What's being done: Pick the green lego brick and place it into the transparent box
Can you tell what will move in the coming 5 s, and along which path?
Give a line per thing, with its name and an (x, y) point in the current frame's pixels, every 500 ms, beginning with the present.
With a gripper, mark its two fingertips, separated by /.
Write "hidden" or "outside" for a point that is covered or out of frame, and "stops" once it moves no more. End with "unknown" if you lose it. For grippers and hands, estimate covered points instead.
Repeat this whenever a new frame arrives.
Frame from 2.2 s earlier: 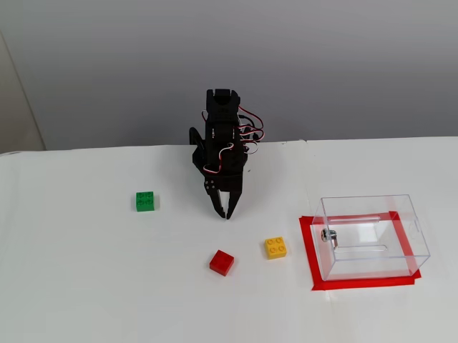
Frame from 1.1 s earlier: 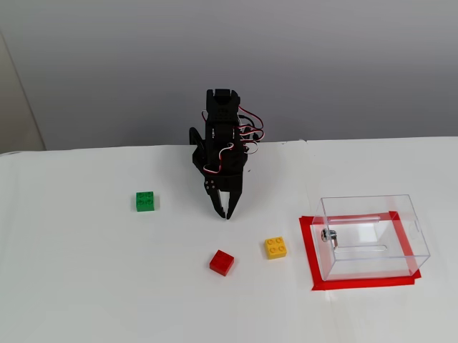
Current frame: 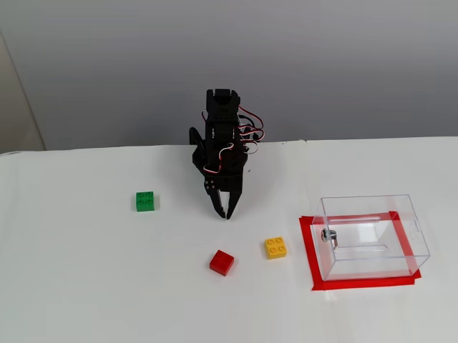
black robot gripper: (224, 217)/(228, 218) (218, 215)/(221, 217) (211, 214)/(215, 216) (190, 206)/(192, 208) (174, 198)/(176, 200) (156, 195)/(160, 201) (142, 190)/(147, 202) (140, 187)/(145, 206) (140, 192)/(146, 212) (140, 195)/(146, 212) (136, 194)/(142, 211)

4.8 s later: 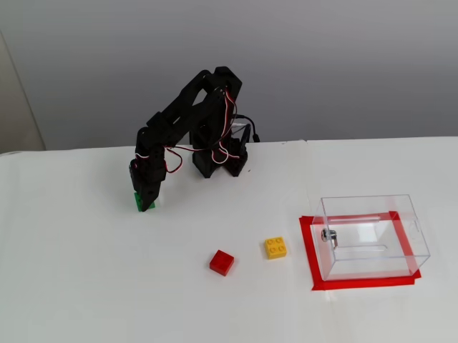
green lego brick: (145, 201) (139, 199) (147, 204) (183, 204) (233, 201) (275, 189) (312, 183) (336, 195) (358, 204) (370, 211) (370, 229)
black robot gripper: (139, 196)/(144, 211) (132, 192)/(138, 210) (137, 198)/(152, 214) (171, 206)/(193, 211) (220, 208)/(245, 204) (265, 199)/(288, 188) (305, 195)/(324, 179) (329, 208)/(347, 191) (353, 216)/(367, 197) (366, 225)/(379, 206) (365, 232)/(384, 210)

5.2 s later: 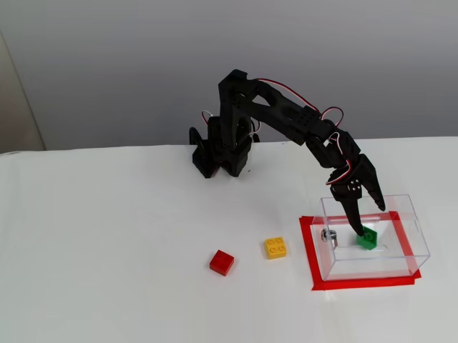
green lego brick: (367, 238) (384, 242) stops
black robot gripper: (361, 235)/(384, 210) (368, 229)/(384, 210) (378, 218)/(383, 211) (368, 216)/(372, 213) (341, 215)/(345, 212) (313, 214)/(317, 212) (279, 216)/(284, 215) (246, 218)/(251, 218) (236, 222)/(241, 223) (232, 228)/(237, 229) (229, 230)/(233, 232)

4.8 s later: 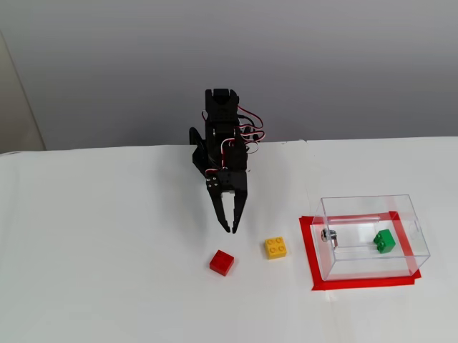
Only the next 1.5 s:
black robot gripper: (230, 232)/(234, 233) (228, 229)/(232, 229) (227, 223)/(231, 224) (226, 220)/(230, 221)

